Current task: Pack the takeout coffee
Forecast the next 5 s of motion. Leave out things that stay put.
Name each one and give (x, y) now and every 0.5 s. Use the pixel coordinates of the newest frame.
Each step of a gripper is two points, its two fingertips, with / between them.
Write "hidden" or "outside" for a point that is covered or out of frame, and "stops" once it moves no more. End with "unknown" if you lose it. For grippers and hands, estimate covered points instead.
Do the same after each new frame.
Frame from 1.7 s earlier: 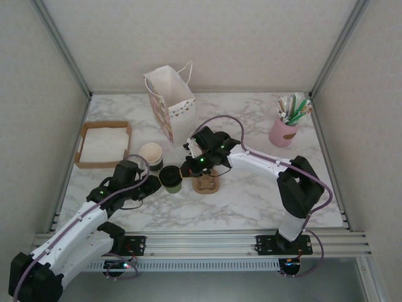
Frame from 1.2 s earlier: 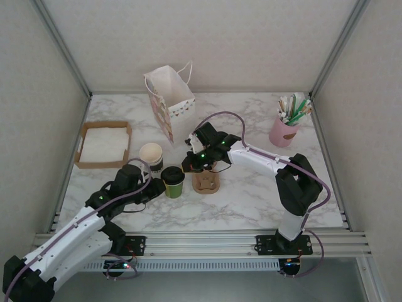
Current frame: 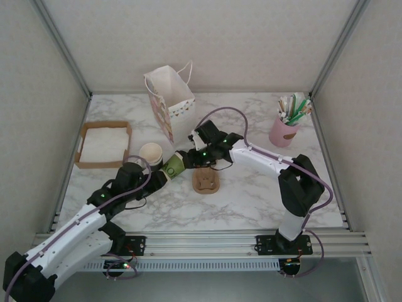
green coffee cup with black lid: (175, 165) (175, 164) (172, 164) (168, 164) (163, 168) (163, 171) (167, 174) (169, 180) (172, 182) (174, 185) (177, 188)
robot's left gripper: (156, 182)/(164, 176) (154, 179)/(163, 173) (158, 179)/(166, 175) (159, 182)/(165, 178) (160, 186)/(165, 183) (164, 184)/(169, 180) (153, 182)/(160, 176) (150, 181)/(156, 175) (154, 185)/(159, 180) (159, 182)/(164, 177) (158, 180)/(164, 174)
robot's right gripper: (185, 165)/(192, 165) (183, 152)/(191, 151) (177, 153)/(184, 151) (172, 157)/(178, 155) (165, 165)/(171, 162) (164, 179)/(171, 176) (168, 167)/(179, 164) (169, 170)/(179, 169) (172, 170)/(179, 170) (177, 171)/(185, 170) (175, 166)/(183, 165)

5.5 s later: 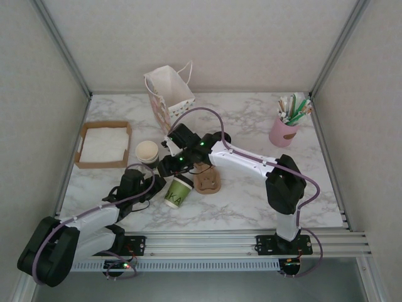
green coffee cup with black lid: (179, 191) (176, 189) (175, 188) (174, 181) (175, 176) (177, 170) (179, 165) stops
robot's left gripper: (158, 186)/(164, 180) (151, 184)/(165, 175) (161, 193)/(182, 190) (166, 194)/(180, 194) (169, 180)/(182, 180) (173, 172)/(185, 175) stops
robot's right gripper: (161, 174)/(169, 172) (176, 166)/(190, 163) (189, 161)/(207, 162) (190, 161)/(208, 163) (187, 156)/(202, 159) (181, 145)/(196, 148) (176, 154)/(191, 148) (175, 157)/(188, 151) stops

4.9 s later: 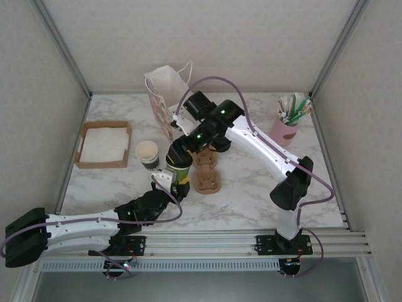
green coffee cup with black lid: (180, 167) (181, 167) (182, 168) (179, 173) (175, 177) (172, 181) (172, 181) (172, 181) (174, 181) stops
robot's left gripper: (173, 171)/(187, 176) (167, 168)/(189, 176) (155, 164)/(176, 166) (126, 166)/(139, 159) (122, 169)/(135, 160) (128, 169)/(144, 160) (129, 169)/(146, 160) (149, 167)/(158, 162) (161, 173)/(166, 171) stops
robot's right gripper: (173, 160)/(187, 153) (175, 159)/(188, 152) (178, 161)/(191, 154) (172, 174)/(184, 162) (166, 185)/(176, 171) (166, 185)/(177, 169) (165, 182)/(179, 164) (183, 167)/(190, 163) (175, 176)/(176, 176) (174, 179)/(175, 178) (175, 179)/(175, 179)

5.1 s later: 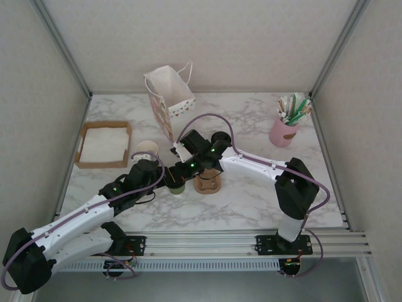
white patterned paper bag: (172, 104) (172, 104) (172, 104) (173, 104) (173, 104) (174, 103) (177, 94) (210, 75) (238, 107) (257, 131) (262, 142)
robot's left gripper: (164, 172)/(167, 171) (161, 171)/(167, 168) (149, 150)/(169, 142) (142, 116)/(165, 105) (142, 110)/(162, 100) (157, 107)/(166, 103) (160, 92)/(161, 92) (191, 82)/(192, 82) (233, 113)/(233, 113) (239, 132)/(240, 132) (237, 136)/(255, 131)
robot's right gripper: (174, 179)/(175, 179) (172, 171)/(177, 169) (182, 158)/(199, 151) (214, 145)/(236, 142) (216, 147)/(239, 144) (219, 145)/(242, 142) (223, 141)/(247, 139) (250, 131)/(277, 133) (281, 138)/(310, 148) (279, 145)/(308, 154) (277, 145)/(305, 153)

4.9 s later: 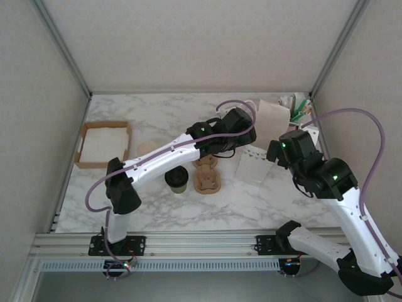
white patterned paper bag: (262, 142) (262, 142) (262, 142) (262, 143) (260, 140) (259, 137) stops
robot's left gripper: (237, 137)/(251, 133) (238, 125)/(262, 120) (181, 113)/(202, 106) (168, 118)/(189, 109) (167, 115)/(187, 106) (166, 116)/(185, 106) (158, 120)/(177, 111) (153, 133)/(171, 125) (155, 146)/(172, 137) (158, 148)/(171, 141) (159, 149)/(171, 142)
robot's right gripper: (277, 146)/(305, 154) (274, 143)/(302, 149) (246, 124)/(263, 126) (252, 117)/(263, 118) (249, 118)/(251, 118) (243, 115)/(250, 114) (247, 109)/(268, 107) (204, 141)/(224, 133) (196, 157)/(217, 151) (201, 164)/(215, 161) (201, 167)/(213, 165)

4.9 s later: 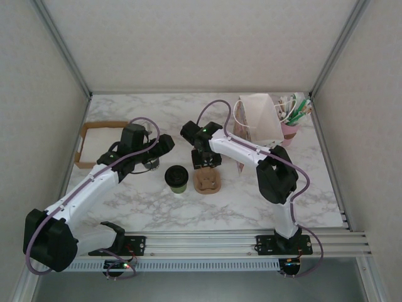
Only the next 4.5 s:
brown pulp cup carrier: (206, 169) (206, 169) (206, 168) (206, 168) (205, 164) (202, 150) (205, 128) (238, 107) (263, 100) (269, 97)
robot's left gripper: (159, 149)/(171, 142) (159, 150)/(171, 143) (160, 150)/(170, 144) (160, 150)/(170, 145) (161, 150)/(170, 145) (159, 147)/(168, 142) (157, 130)/(165, 125) (185, 108)/(195, 104) (227, 106)/(238, 104) (239, 116)/(241, 115)
robot's right gripper: (201, 166)/(213, 164) (202, 169)/(212, 167) (202, 169)/(210, 167) (203, 168)/(210, 167) (202, 165)/(209, 164) (197, 151)/(205, 150) (199, 130)/(207, 129) (240, 106)/(247, 106) (273, 99)/(281, 100) (266, 98)/(274, 99)

